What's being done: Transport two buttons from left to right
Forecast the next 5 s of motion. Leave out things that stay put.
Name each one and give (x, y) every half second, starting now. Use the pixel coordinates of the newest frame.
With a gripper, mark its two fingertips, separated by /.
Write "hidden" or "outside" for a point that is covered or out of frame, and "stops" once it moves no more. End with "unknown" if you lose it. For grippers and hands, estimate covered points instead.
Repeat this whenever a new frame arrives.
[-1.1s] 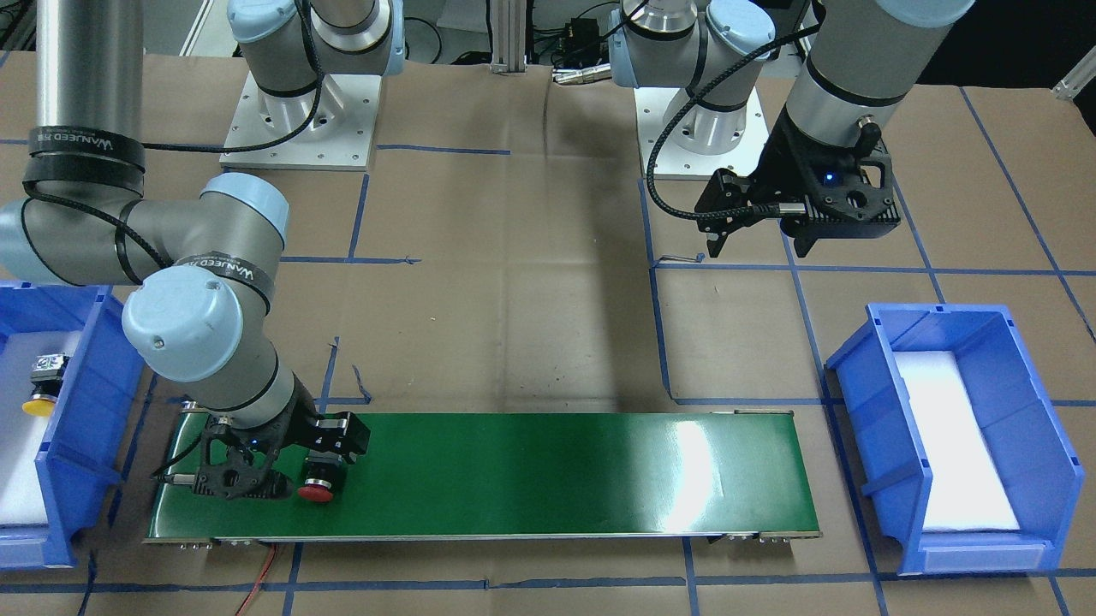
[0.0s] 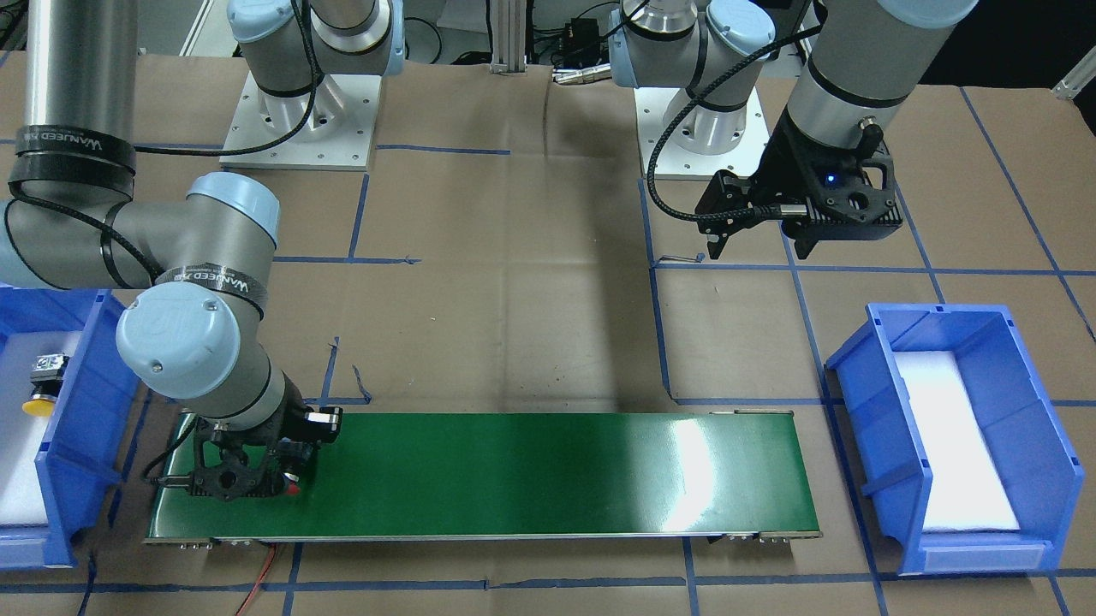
red push button: (293, 472) (216, 477) (26, 456) hidden hidden hidden (9, 464) (12, 465) stops
robot's right gripper: (318, 439)/(285, 438) (254, 444)/(217, 445) (76, 423)/(32, 424) outside outside (16, 440)/outside (35, 438)/(1, 445) (42, 436)/(8, 442) (39, 443)/outside (25, 441)/outside outside

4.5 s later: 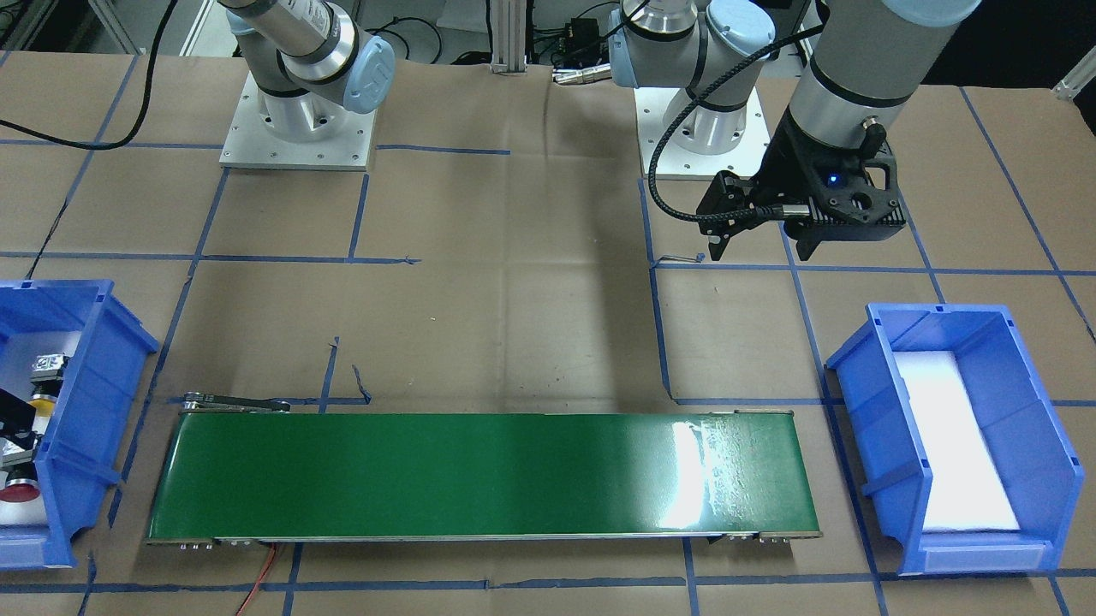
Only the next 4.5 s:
robot's right gripper: (25, 441)/outside outside (28, 320)/outside (174, 271)/(81, 264) (305, 220)/(215, 219) (334, 215)/(249, 213) stops

